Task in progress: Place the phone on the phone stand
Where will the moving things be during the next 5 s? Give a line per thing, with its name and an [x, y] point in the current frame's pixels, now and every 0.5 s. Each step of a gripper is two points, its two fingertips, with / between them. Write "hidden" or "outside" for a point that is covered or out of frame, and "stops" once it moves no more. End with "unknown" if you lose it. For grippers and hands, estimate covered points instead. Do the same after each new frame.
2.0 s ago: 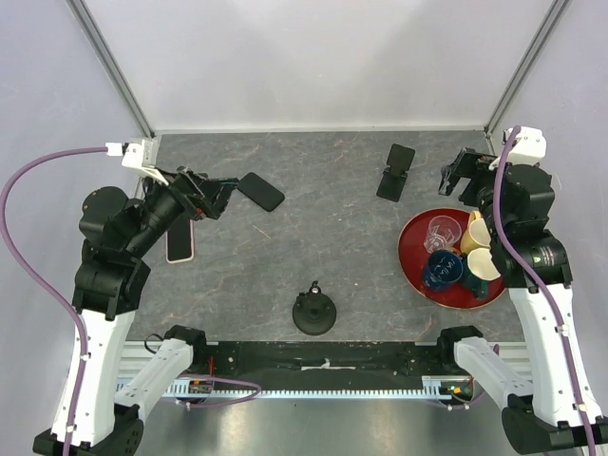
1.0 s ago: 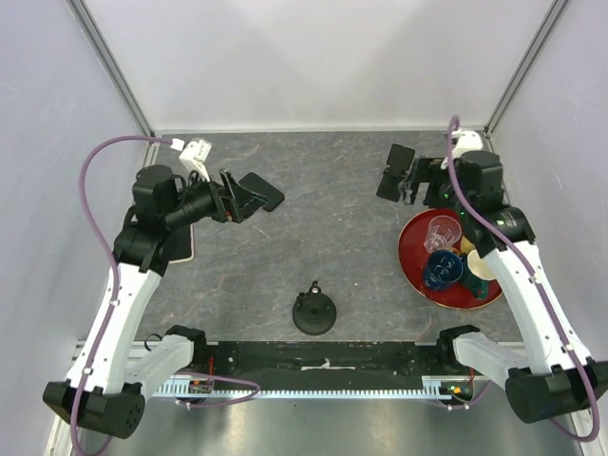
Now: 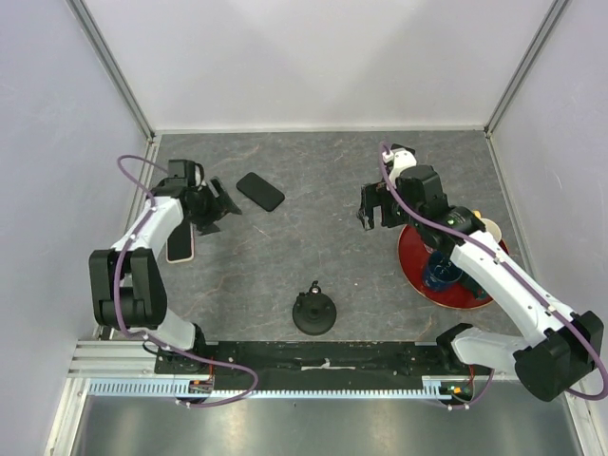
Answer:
black phone: [260, 191] [260, 191] [260, 191] [260, 191] [259, 195] [250, 204] [247, 215] [247, 225] [247, 226] [246, 228] [249, 235]
black round-base phone stand: [313, 310] [313, 310] [313, 310] [313, 310] [313, 310] [313, 310] [314, 308] [315, 289] [319, 258] stops
robot's left gripper: [220, 228]/[240, 213] [247, 214]/[263, 195] [251, 201]/[268, 183] [252, 205]/[269, 186] [251, 204]/[264, 191] [242, 213]/[259, 203] [239, 222]/[257, 213] [239, 231]/[258, 222] [238, 231]/[258, 223] [238, 234]/[257, 226] [244, 241]/[260, 227]
robot's right gripper: [360, 214]/[390, 205] [357, 220]/[387, 210] [361, 221]/[391, 211] [361, 219]/[391, 209] [337, 253]/[361, 236] [313, 307]/[323, 278] [313, 313]/[320, 293] [317, 286]/[321, 278] [320, 249]/[325, 243] [308, 244]/[332, 222] [295, 219]/[325, 200]

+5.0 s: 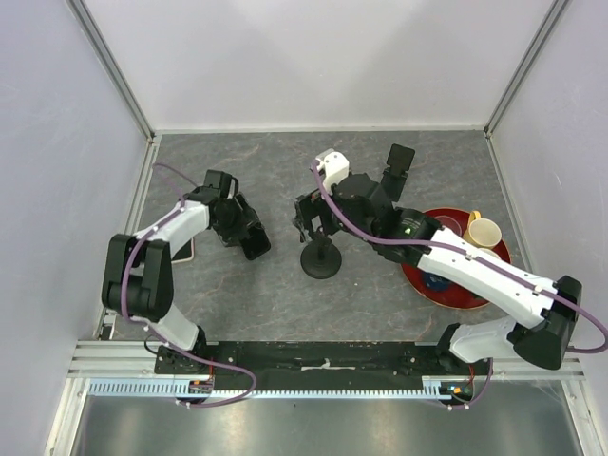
black phone: [249, 237] [245, 203] [250, 189] [252, 193] [262, 196] [300, 190] [313, 222] [306, 269] [299, 277] [293, 282] [296, 274]
robot's left gripper: [244, 241]/[260, 228] [242, 212]/[252, 193] [250, 199]/[252, 178] [253, 206]/[253, 185] [253, 210]/[254, 193] [247, 205]/[255, 204] [280, 207]/[285, 223] [300, 241]/[301, 264] [302, 271]/[302, 273] [295, 273]/[295, 275] [301, 257]/[301, 258]
robot's right gripper: [296, 218]/[326, 200] [270, 220]/[302, 206] [257, 207]/[286, 198] [257, 207]/[265, 204] [268, 213]/[271, 211] [326, 187]/[329, 186] [324, 244]/[325, 242] [326, 273]/[327, 270] [323, 277]/[324, 274] [315, 280]/[326, 250] [329, 266]/[334, 243]

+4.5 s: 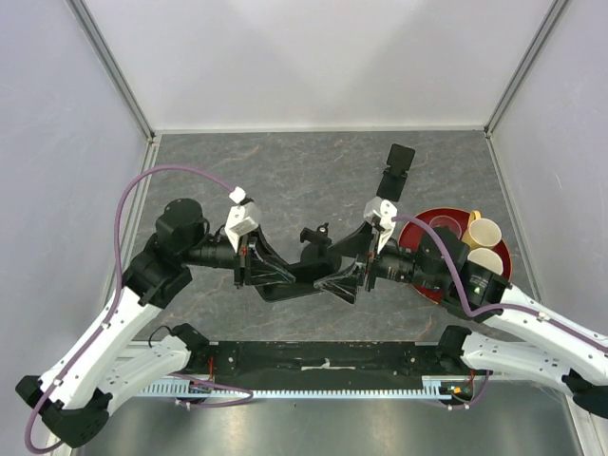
black phone: [293, 282] [296, 274] [300, 265] [303, 259] [305, 259] [337, 251] [378, 240] [391, 239] [371, 252] [359, 257] [348, 259]
robot's left gripper: [295, 274]/[295, 275] [301, 257]/[301, 258] [301, 254]/[301, 255] [302, 252]/[302, 253] [304, 253]/[304, 254] [307, 253]/[306, 254] [298, 215]/[305, 221] [296, 226]/[306, 233] [299, 233]/[307, 239] stops
robot's right gripper: [315, 280]/[326, 250] [329, 266]/[334, 243] [324, 253]/[326, 241] [317, 251]/[318, 243] [315, 252]/[316, 244] [317, 246]/[318, 243] [373, 229]/[376, 228] [403, 226]/[407, 225] [372, 239]/[376, 237] [358, 247]/[361, 245] [345, 246]/[347, 244]

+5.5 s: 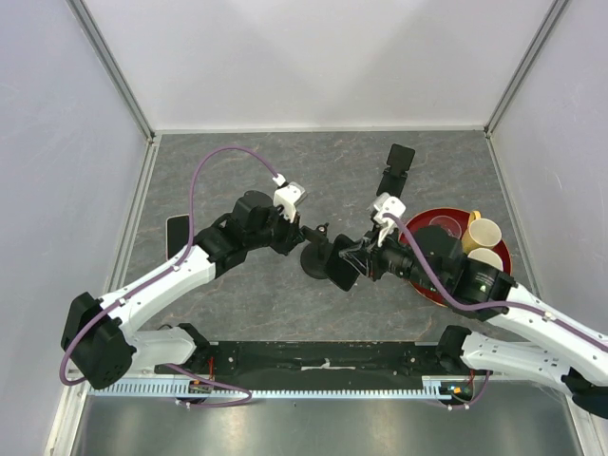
black phone: [345, 262] [321, 267] [310, 266] [306, 262] [305, 255] [312, 251] [309, 246] [304, 238] [304, 230] [337, 219] [357, 236]
robot's left gripper: [302, 236]/[304, 237] [303, 239]/[304, 240] [307, 242]/[307, 243] [307, 243]/[308, 244] [306, 244]/[307, 245] [308, 245]/[308, 246] [291, 228]/[291, 228] [282, 222]/[282, 222] [273, 214]/[281, 220] [290, 225]/[301, 235] [302, 220]/[307, 226]
robot's right gripper: [341, 251]/[343, 248] [317, 261]/[318, 258] [296, 262]/[296, 258] [299, 254]/[298, 251] [300, 248]/[299, 244] [309, 243]/[308, 240] [315, 234]/[316, 231] [309, 236]/[311, 233] [293, 223]/[294, 220] [340, 210]/[342, 206] [360, 229]/[363, 226]

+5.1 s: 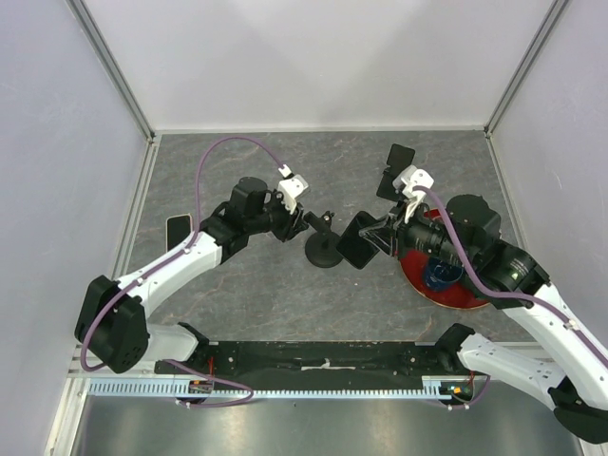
black phone: [360, 239] [358, 240] [354, 242] [350, 242] [347, 243] [342, 243] [320, 247] [299, 240] [303, 233] [308, 230] [316, 231]
robot's right gripper: [361, 229]/[364, 226] [358, 231]/[361, 228] [355, 230]/[358, 227] [351, 232]/[353, 229] [348, 233]/[350, 230] [344, 232]/[346, 229] [316, 242]/[317, 239] [292, 241]/[292, 237] [302, 229]/[302, 226] [308, 225]/[308, 221] [316, 222]/[317, 219]

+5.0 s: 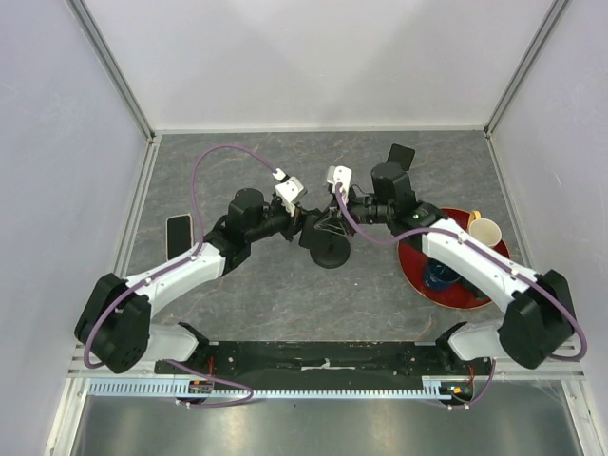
black phone: [316, 231] [317, 228] [306, 229] [297, 234] [307, 230] [318, 228] [323, 228] [326, 230] [328, 231] stops
black round-base phone stand: [329, 242] [319, 241] [312, 246] [300, 253] [312, 248] [324, 244] stops
robot's left gripper: [312, 214]/[312, 214] [299, 212]/[299, 212] [289, 216]/[289, 216] [276, 224]/[276, 224] [237, 242]/[245, 242] [257, 244]/[274, 248] [276, 226]/[289, 229] [297, 217]/[306, 227] [315, 219]/[317, 232] [318, 218]/[318, 227] [320, 226]/[319, 231]
robot's right gripper: [317, 223]/[318, 219] [318, 217]/[321, 215] [307, 221]/[311, 219] [297, 226]/[301, 224] [313, 218]/[316, 217] [315, 233]/[330, 225] [333, 228]/[348, 218] [328, 244]/[347, 226] [332, 253]/[349, 235] [330, 245]/[346, 231] [333, 241]/[347, 231]

